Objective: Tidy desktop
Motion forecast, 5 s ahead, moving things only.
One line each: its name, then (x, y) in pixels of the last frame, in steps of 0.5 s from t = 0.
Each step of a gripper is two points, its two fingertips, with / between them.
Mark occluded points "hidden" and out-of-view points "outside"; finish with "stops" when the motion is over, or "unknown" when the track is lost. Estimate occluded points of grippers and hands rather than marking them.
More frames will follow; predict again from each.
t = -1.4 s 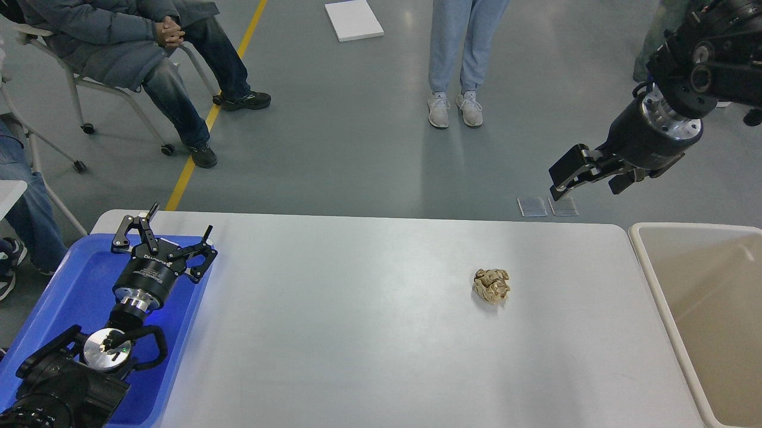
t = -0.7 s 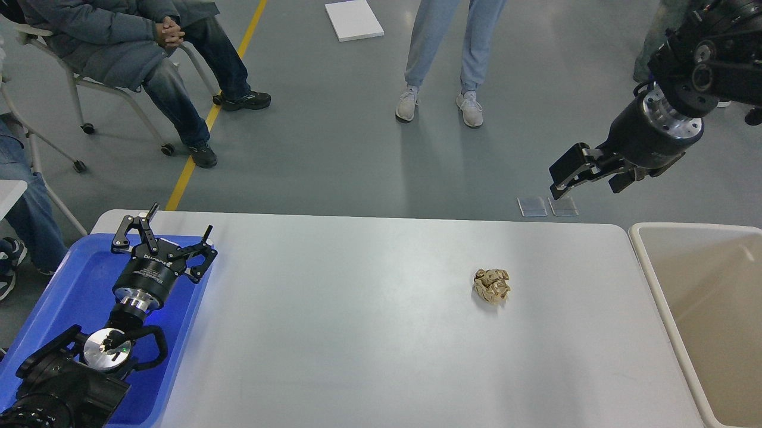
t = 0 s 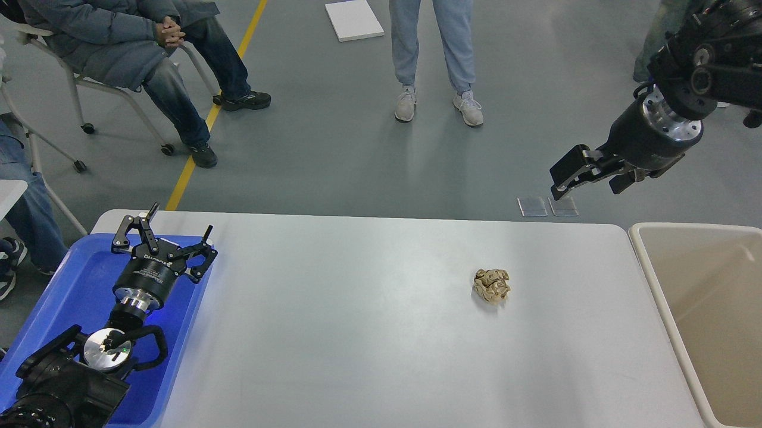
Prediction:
crumpled brown paper ball: (492, 285) (492, 285) (492, 285) (492, 285) (492, 285) (492, 285) (492, 285) (492, 285) (493, 285) (488, 279) (478, 273)
robot's right gripper: (544, 185)/(596, 180) (552, 165)/(604, 162) (513, 175)/(562, 171) (490, 213)/(535, 211) (474, 243)/(515, 242) (471, 256)/(511, 256) (473, 262)/(512, 263) (475, 267)/(513, 268) (475, 272)/(511, 272) (483, 278)/(483, 278) (479, 275)/(479, 275)

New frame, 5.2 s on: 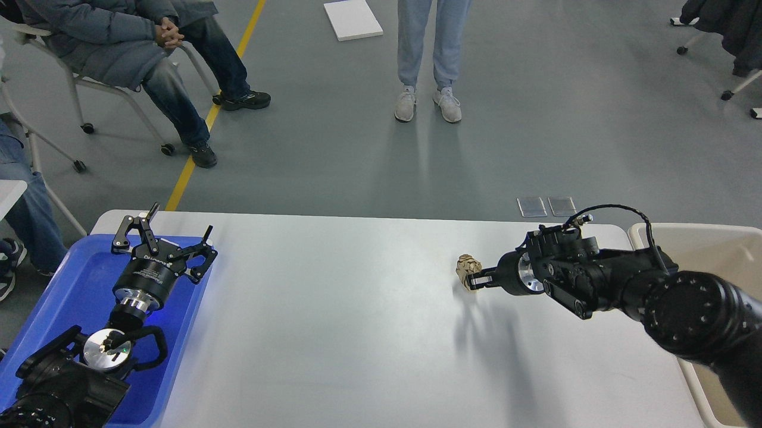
crumpled brown paper ball: (469, 271) (506, 231) (542, 192) (572, 166) (673, 184) (747, 197) hidden hidden hidden (750, 311) hidden
robot's right gripper: (466, 271)/(466, 271) (507, 225)/(507, 225) (538, 188)/(538, 188) (566, 161)/(566, 161) (643, 166)/(643, 166) outside outside outside (761, 312)/outside (722, 302)/outside (718, 291)/outside

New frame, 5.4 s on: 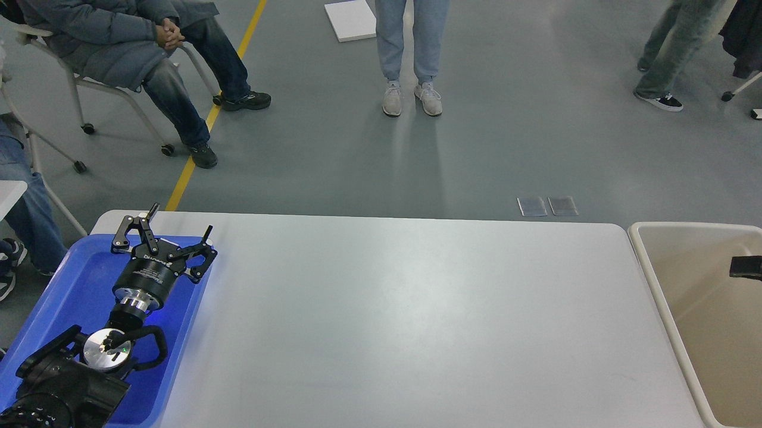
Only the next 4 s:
robot's right gripper: (726, 265)/outside (742, 210)/outside (714, 128)/outside (595, 40)/(640, 51) (555, 23)/(571, 60) (599, 22)/(576, 70) (651, 93)/(605, 128) (637, 156)/(592, 184) unknown

